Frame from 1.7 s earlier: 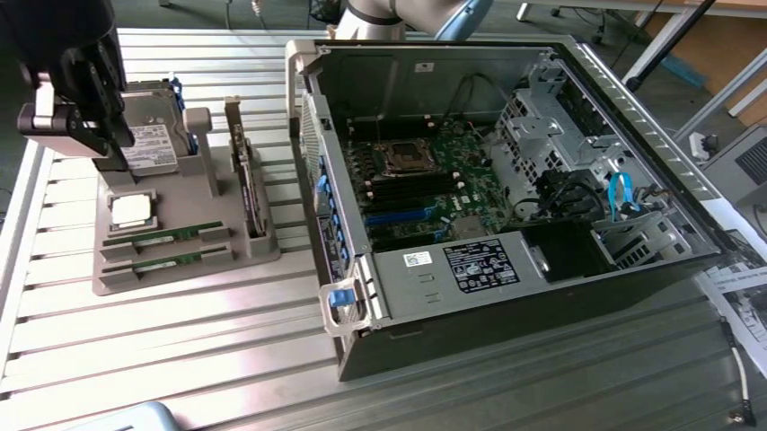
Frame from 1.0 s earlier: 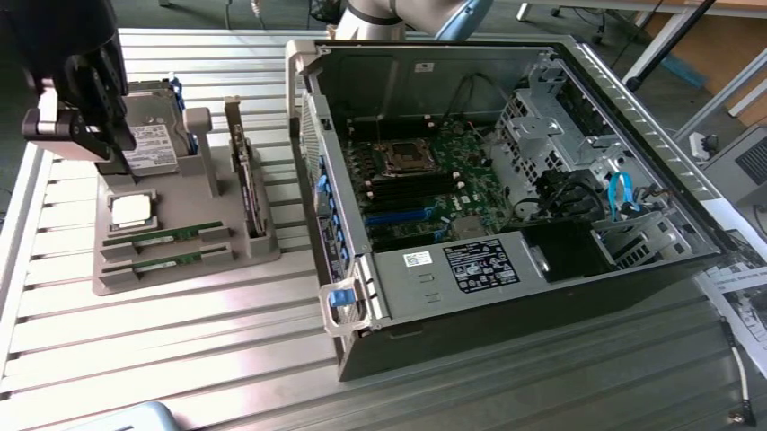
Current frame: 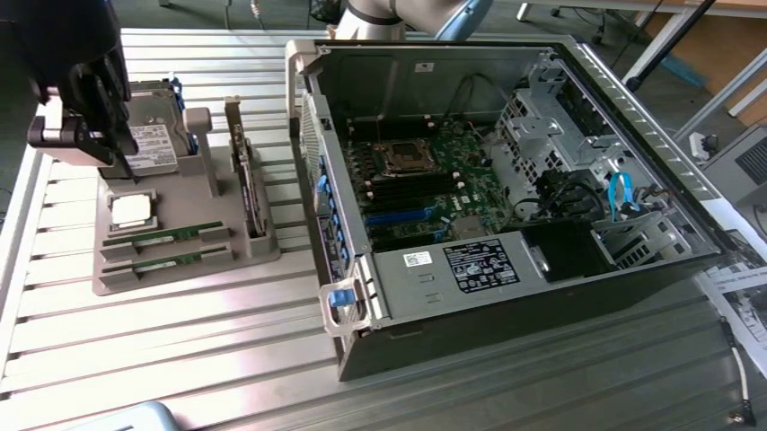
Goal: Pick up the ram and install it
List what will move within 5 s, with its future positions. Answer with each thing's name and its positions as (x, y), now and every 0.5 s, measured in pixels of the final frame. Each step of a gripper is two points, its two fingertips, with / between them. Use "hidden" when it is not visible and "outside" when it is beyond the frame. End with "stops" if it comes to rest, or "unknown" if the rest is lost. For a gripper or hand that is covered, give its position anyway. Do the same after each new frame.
gripper: (111, 170)/(98, 187) (112, 173)/(99, 190) (114, 175)/(101, 192) (115, 177)/(102, 194) (116, 179)/(103, 196) (118, 182)/(105, 199) (119, 184)/(106, 201) (120, 186)/(107, 202) (120, 187)/(108, 204) stops

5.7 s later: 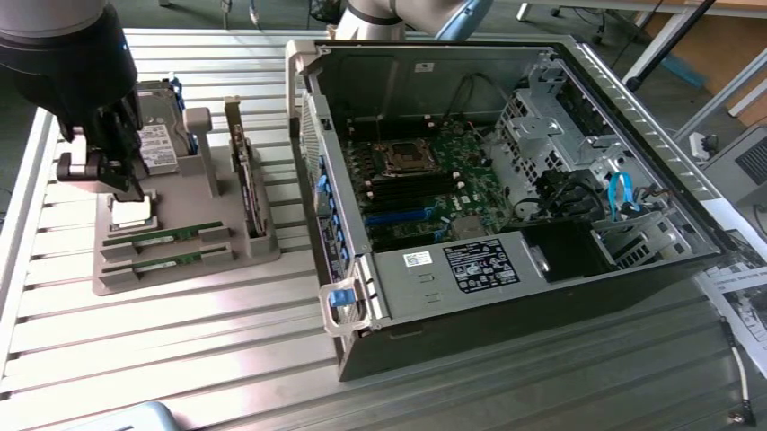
gripper: (124, 194)/(113, 211) (125, 196)/(114, 213) (127, 198)/(115, 215) (128, 200)/(116, 217) (129, 202)/(117, 219) (130, 204)/(119, 221) (131, 206)/(120, 222) (132, 208)/(121, 225) (133, 210)/(122, 226) stops

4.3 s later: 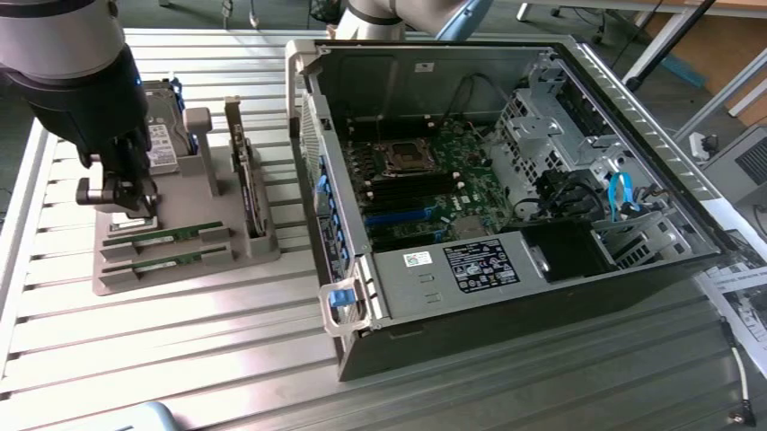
gripper: (134, 211)/(123, 227) (135, 212)/(124, 229) (136, 214)/(125, 231) (137, 217)/(127, 233) (138, 219)/(128, 236) (139, 221)/(129, 237) (140, 223)/(130, 239) (141, 224)/(131, 241) (141, 226)/(131, 243) stops

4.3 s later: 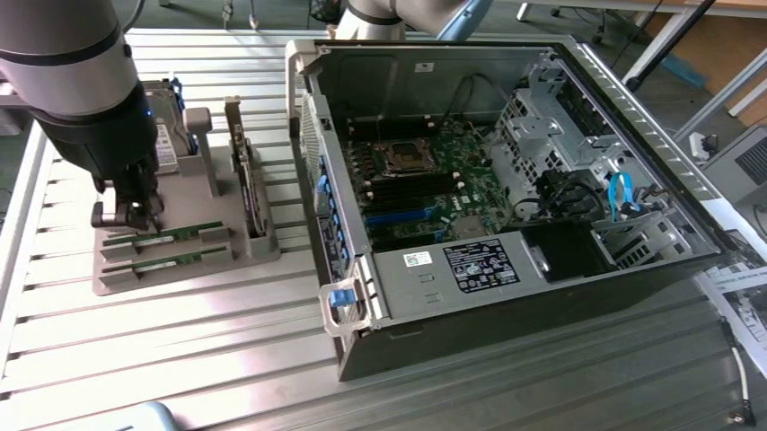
gripper: (141, 228)/(131, 245) (141, 230)/(131, 247) (140, 233)/(130, 250) (140, 235)/(130, 252) (140, 238)/(130, 255) (140, 239)/(130, 256) stops

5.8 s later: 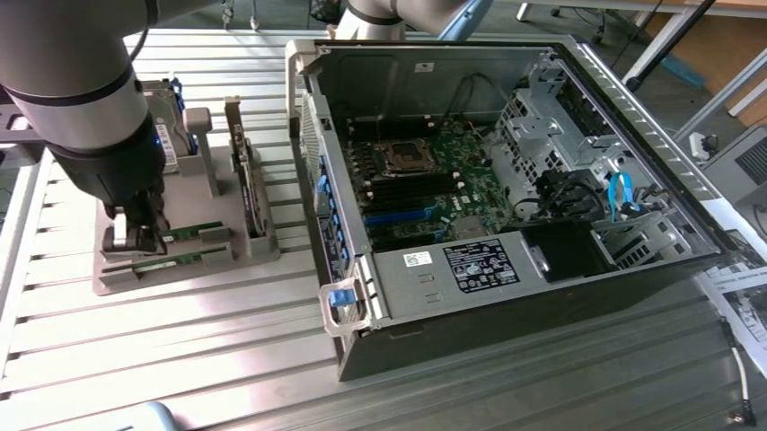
gripper: (144, 247)/(135, 264) (145, 249)/(136, 266) (145, 250)/(137, 267) (144, 252)/(137, 269) (144, 254)/(137, 271) (143, 257)/(136, 275) (142, 261)/(135, 278) (141, 265)/(134, 282) (144, 266)/(137, 284) stops

